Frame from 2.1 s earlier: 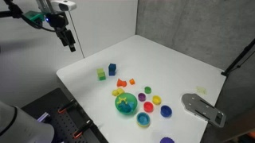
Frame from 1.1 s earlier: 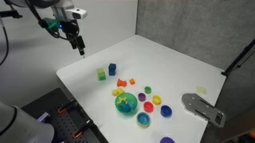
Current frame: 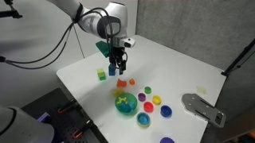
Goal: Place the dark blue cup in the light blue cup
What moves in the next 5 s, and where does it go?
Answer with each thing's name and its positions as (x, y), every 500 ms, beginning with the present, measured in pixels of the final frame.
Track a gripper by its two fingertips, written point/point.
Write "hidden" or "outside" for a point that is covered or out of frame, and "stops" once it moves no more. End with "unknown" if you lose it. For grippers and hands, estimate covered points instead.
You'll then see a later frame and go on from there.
gripper: (120, 74)/(114, 67) (138, 86)/(133, 77) (156, 92)/(148, 81) (160, 95)/(153, 84) (163, 99)/(155, 88) (167, 111)/(161, 99) (171, 120)/(166, 107) (171, 122)/(166, 110) (169, 120)/(165, 111) (168, 115)/(168, 113) (171, 115)/(171, 114)

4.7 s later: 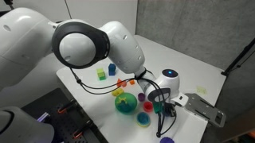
dark blue cup: (166, 111) (166, 110) (159, 110) (148, 115) (143, 118) stops
gripper: (169, 115)/(169, 114) (171, 115)/(170, 113) (161, 114)/(160, 112) (149, 117)/(148, 115) (143, 120)/(143, 118) (144, 121)/(143, 120) (145, 124)/(145, 122) (145, 122)/(145, 121) (146, 124)/(145, 118) (149, 117)/(146, 103) (143, 111)/(141, 98)

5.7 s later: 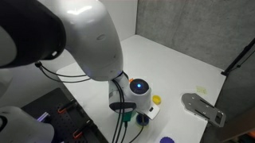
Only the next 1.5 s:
gripper: (143, 122)/(142, 108) (146, 120)/(145, 106) (148, 102)/(144, 89) (144, 89)/(138, 78)

